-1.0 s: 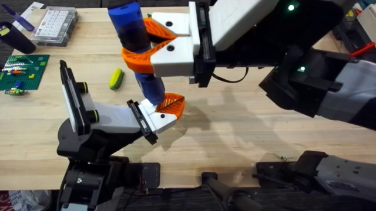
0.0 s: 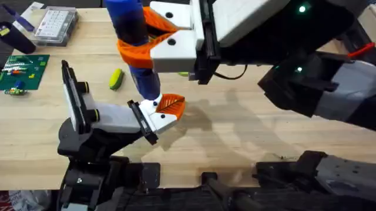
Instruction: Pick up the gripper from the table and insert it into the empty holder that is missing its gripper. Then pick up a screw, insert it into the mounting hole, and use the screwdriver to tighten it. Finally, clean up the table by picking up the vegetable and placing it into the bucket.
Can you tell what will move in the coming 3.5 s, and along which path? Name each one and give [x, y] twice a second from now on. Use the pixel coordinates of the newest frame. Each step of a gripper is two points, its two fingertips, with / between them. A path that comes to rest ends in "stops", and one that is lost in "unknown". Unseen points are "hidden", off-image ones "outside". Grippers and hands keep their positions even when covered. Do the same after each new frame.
blue electric screwdriver: [135, 45] [135, 46] [135, 47] [135, 48] [136, 48] [137, 47] [132, 42] [125, 34]
right gripper: [118, 42]/[120, 21] [118, 44]/[120, 23] [119, 45]/[120, 25] [119, 46]/[121, 26] [120, 45]/[122, 26] [121, 44]/[122, 26] [114, 37]/[115, 19] [102, 28]/[103, 9]

